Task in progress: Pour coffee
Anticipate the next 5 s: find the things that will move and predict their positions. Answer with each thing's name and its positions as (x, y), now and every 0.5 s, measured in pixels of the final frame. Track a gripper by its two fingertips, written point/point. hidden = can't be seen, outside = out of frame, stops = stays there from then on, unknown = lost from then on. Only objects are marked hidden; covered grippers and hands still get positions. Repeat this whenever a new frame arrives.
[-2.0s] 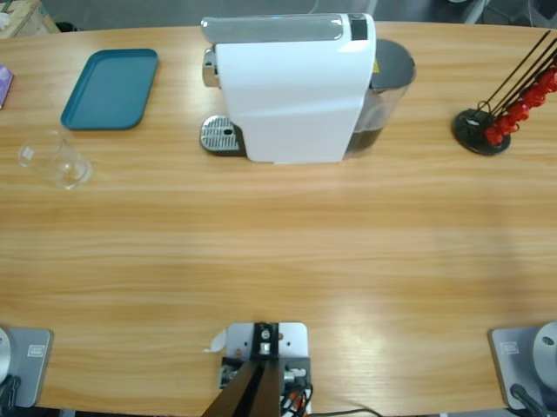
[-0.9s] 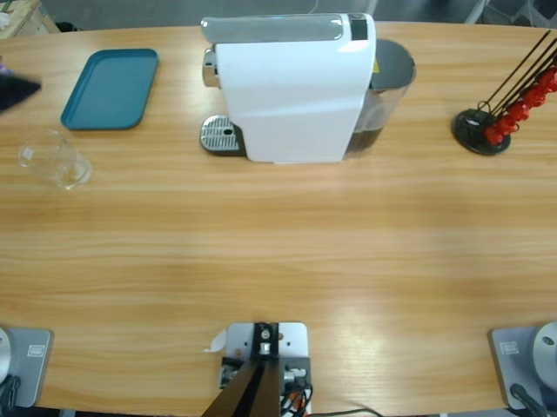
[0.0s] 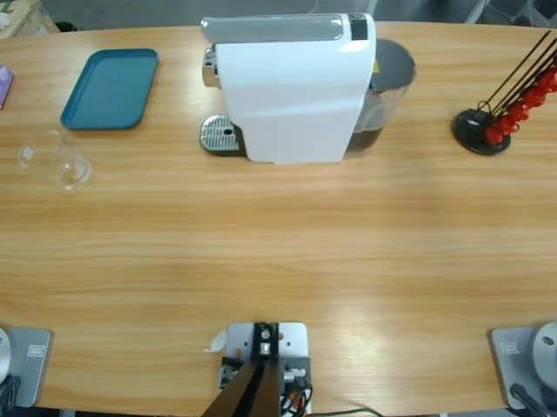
silver coffee machine lever: (272, 29) (272, 29) (272, 29) (272, 29) (272, 29) (272, 29) (281, 26) (301, 18) (321, 10) (332, 7) (336, 7)
robot's left gripper: outside (168, 5)/outside (187, 38)/outside (171, 12)/outside (174, 9)/outside (188, 15)/outside (193, 16)/(193, 16) (192, 16)/(192, 16) outside outside (48, 21)/(89, 94)

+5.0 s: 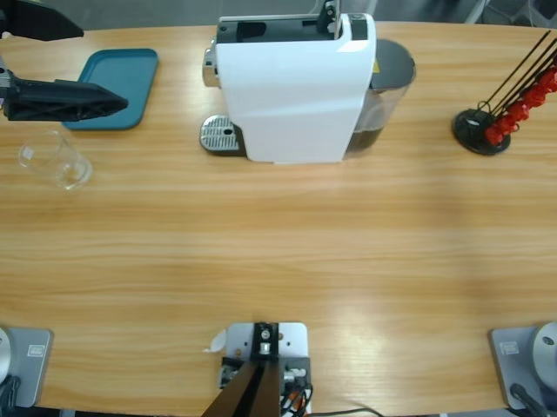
orange coffee capsule: hidden hidden hidden hidden hidden hidden hidden hidden (191, 3) (231, 1) (240, 12)
robot's left gripper: (48, 21)/(89, 94) (45, 32)/(86, 102) (47, 33)/(88, 102) (48, 39)/(89, 106) (53, 52)/(94, 117) (58, 59)/(98, 123) (14, 65)/(53, 135) outside/(9, 159) outside/(17, 173) stops
robot's right gripper: outside outside outside outside outside outside outside outside outside outside (261, 4)/(261, 4)

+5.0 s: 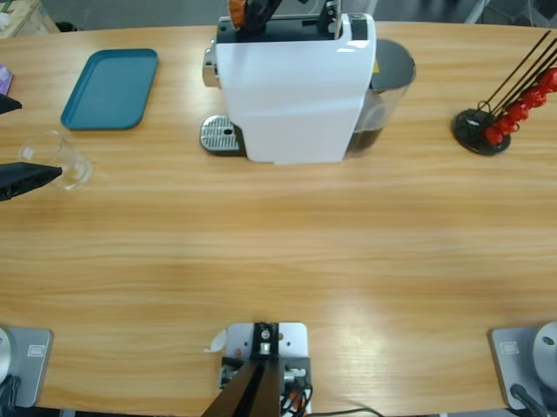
silver coffee machine lever: (336, 7) (338, 7) (339, 7) (339, 7) (339, 7) (339, 7) (339, 7) (339, 7) (332, 7) (321, 6) (300, 5)
robot's left gripper: outside/(18, 170) outside/(18, 168) outside/(20, 170) outside/(3, 114) outside (20, 71)/(60, 116) (22, 73)/(60, 119) (17, 79)/(54, 127) (16, 86)/(52, 134) (15, 92)/(52, 139) (15, 94)/(51, 142)
robot's right gripper: (261, 4)/(261, 4) (258, 48)/outside (260, 42)/outside outside outside outside outside outside outside outside outside

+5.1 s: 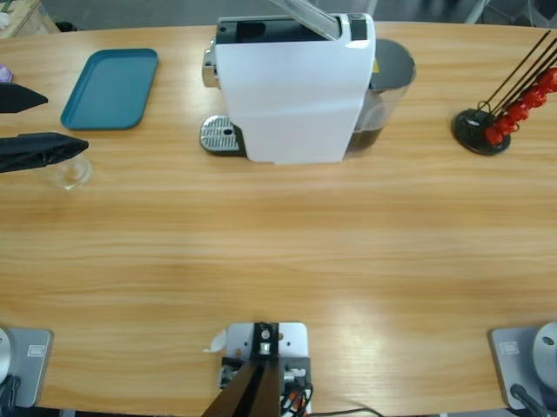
silver coffee machine lever: (295, 5) (280, 12) (272, 17) (272, 22) (272, 29) stops
robot's left gripper: (15, 95)/(51, 142) (5, 95)/(42, 142) (3, 101)/(40, 147) (4, 104)/(41, 149) (3, 104)/(40, 149) outside/(21, 140) outside outside outside/(36, 163) (9, 152)/(58, 163) (21, 149)/(54, 155)
robot's right gripper: outside outside outside (223, 3)/(223, 3) outside/(254, 35) outside outside (461, 44)/(529, 34) (495, 44)/outside (503, 41)/outside (498, 53)/outside

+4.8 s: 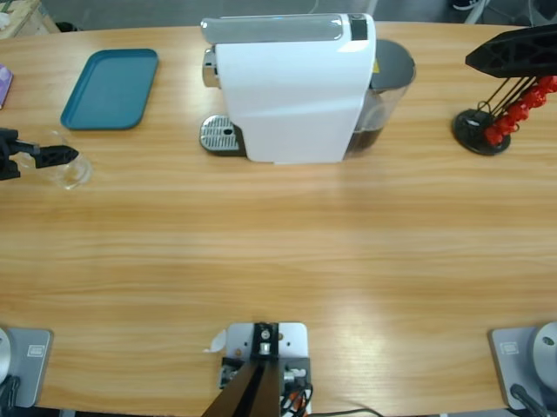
clear glass cup: (56, 161) (63, 159) (98, 147) (164, 116) (195, 110) (206, 112) (209, 115) stops
robot's left gripper: (15, 145)/(59, 154) (28, 154)/(48, 157) (66, 119)/(79, 125) (146, 87)/(157, 96) (177, 88)/(187, 98) (189, 92)/(198, 101) (194, 94)/(203, 104) (194, 96)/(204, 105) (187, 83)/(218, 115) (184, 86)/(218, 113) (162, 71)/(199, 100)
robot's right gripper: (499, 52)/outside (499, 59)/outside (499, 56)/outside (509, 47)/outside (505, 55)/outside (503, 64)/outside stops

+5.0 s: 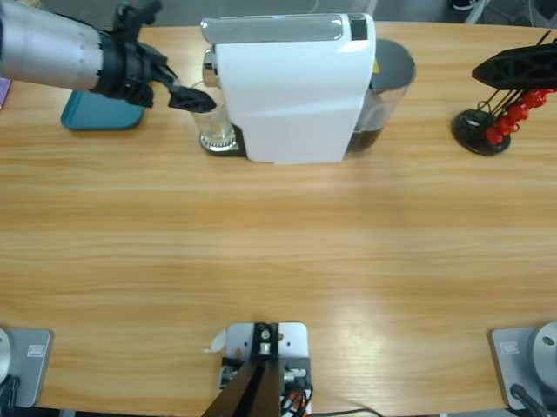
robot's left gripper: (162, 71)/(199, 100) (101, 118)/(136, 152) (51, 161)/(87, 196) (47, 168)/(84, 204) (48, 169)/(84, 205) (48, 169)/(85, 205) (49, 169)/(85, 205) (49, 169)/(86, 205) (51, 170)/(88, 206) (51, 170)/(88, 206) (51, 177)/(82, 216)
robot's right gripper: (502, 68)/outside (537, 23)/(545, 23) outside outside outside outside (368, 2)/(368, 2) (372, 7)/(372, 7) outside outside (428, 16)/(494, 2)

